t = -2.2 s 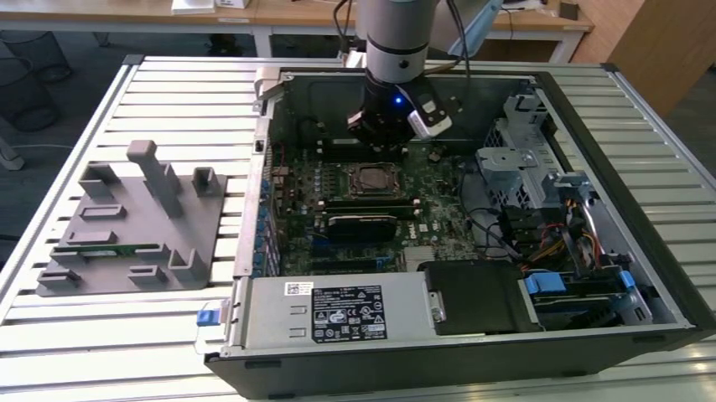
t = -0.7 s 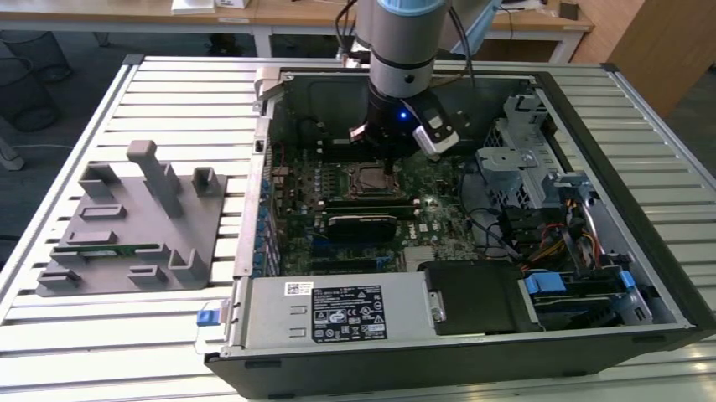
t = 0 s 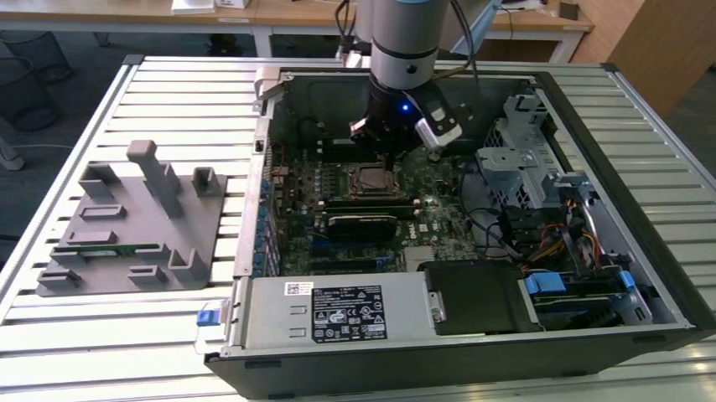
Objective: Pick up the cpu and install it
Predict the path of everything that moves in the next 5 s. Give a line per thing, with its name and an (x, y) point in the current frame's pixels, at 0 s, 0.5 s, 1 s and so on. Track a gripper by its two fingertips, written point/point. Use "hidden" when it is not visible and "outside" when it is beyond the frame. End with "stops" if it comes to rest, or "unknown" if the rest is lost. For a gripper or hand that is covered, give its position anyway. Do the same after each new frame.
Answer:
gripper: (386, 171)/(386, 172) (388, 162)/(388, 162) (389, 167)/(389, 167) (389, 172)/(388, 172) (387, 176)/(386, 176) (387, 183)/(387, 183) (383, 188)/(383, 188) (378, 193)/(378, 193) (366, 196)/(366, 196) (361, 197)/(360, 197) (359, 198)/(359, 198)

